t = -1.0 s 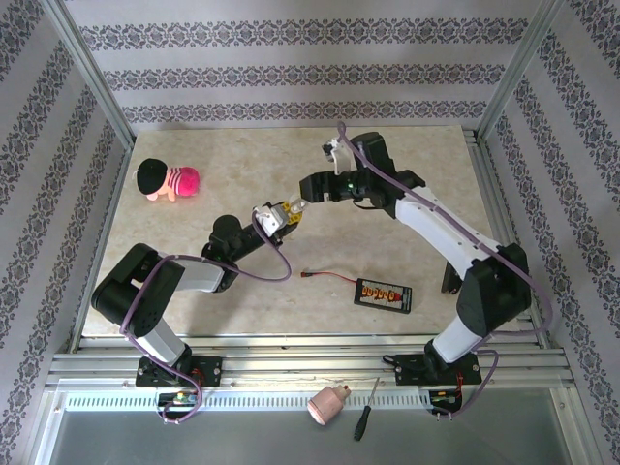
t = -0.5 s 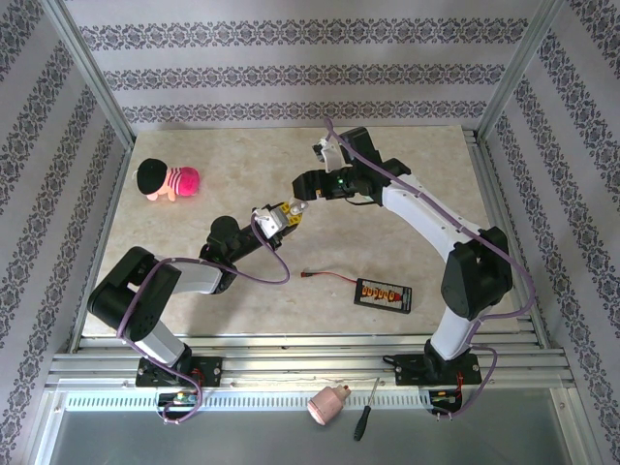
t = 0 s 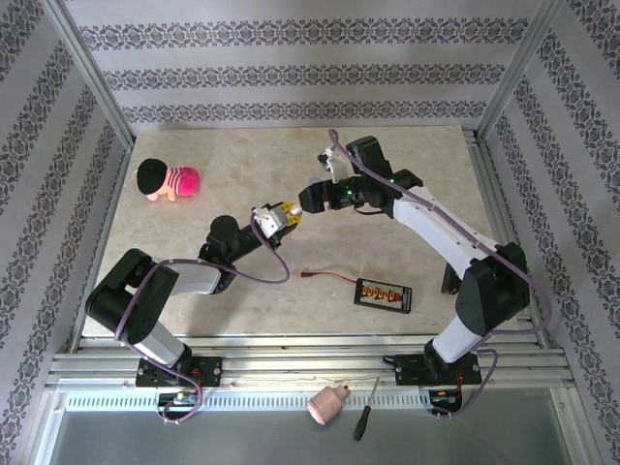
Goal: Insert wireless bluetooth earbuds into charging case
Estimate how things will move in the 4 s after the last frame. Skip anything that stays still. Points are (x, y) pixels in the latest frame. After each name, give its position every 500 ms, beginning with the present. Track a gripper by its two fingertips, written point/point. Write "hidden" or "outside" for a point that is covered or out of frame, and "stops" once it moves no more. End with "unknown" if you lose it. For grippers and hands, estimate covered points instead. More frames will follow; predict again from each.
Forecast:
white earbud charging case: (295, 208) (305, 221) (304, 223) (309, 214) (315, 202) (321, 209) (327, 222) stops
robot's left gripper: (298, 208)/(301, 213) (305, 222)/(307, 228) (305, 224)/(307, 230) (302, 217)/(308, 236) (281, 218)/(299, 248) (286, 227)/(300, 259) (268, 216)/(290, 242) (216, 204)/(248, 217) (188, 220)/(221, 224)
robot's right gripper: (298, 199)/(315, 193) (315, 233)/(316, 202) (305, 228)/(303, 212) (304, 222)/(303, 215) (314, 198)/(318, 194) (314, 218)/(319, 218) (329, 210)/(343, 212) (376, 188)/(405, 184) (401, 208)/(435, 208)

